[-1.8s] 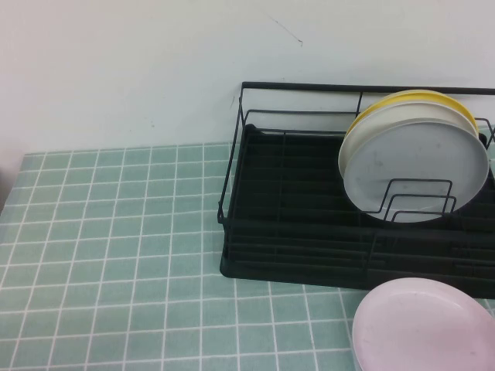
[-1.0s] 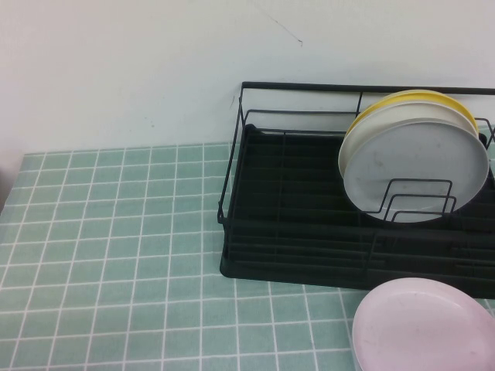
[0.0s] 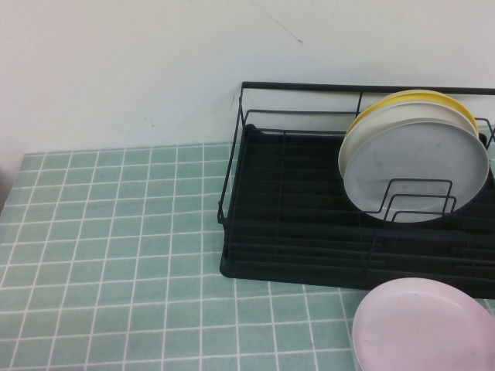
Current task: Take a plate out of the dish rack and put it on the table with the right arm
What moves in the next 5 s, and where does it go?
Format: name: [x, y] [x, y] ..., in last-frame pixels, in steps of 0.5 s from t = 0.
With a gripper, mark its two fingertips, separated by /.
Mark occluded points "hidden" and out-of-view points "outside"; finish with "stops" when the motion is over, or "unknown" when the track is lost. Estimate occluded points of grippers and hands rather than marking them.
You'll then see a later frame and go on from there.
grey plate: [416, 172] [416, 172] [416, 172] [416, 172] [416, 172] [416, 172] [416, 172] [416, 171] [417, 171] [421, 151] [438, 121]
black robot gripper: outside outside outside [493, 103]/[483, 114] [478, 128]/[466, 147] [469, 116]/[457, 143] [460, 111]/[450, 139] [455, 117]/[445, 140] [452, 123]/[445, 134] [459, 107]/[454, 112] [476, 68]/[472, 74]

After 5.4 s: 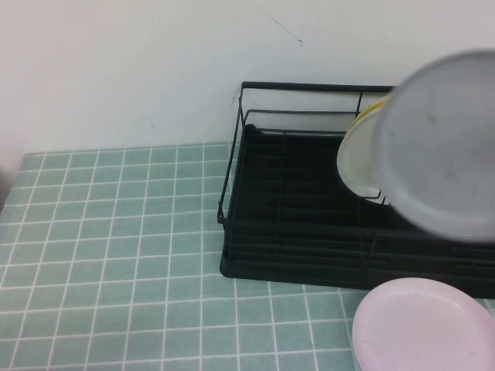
grey plate: [477, 145] [459, 265] [441, 331] [431, 323] [431, 327] [426, 336] [424, 341] stops

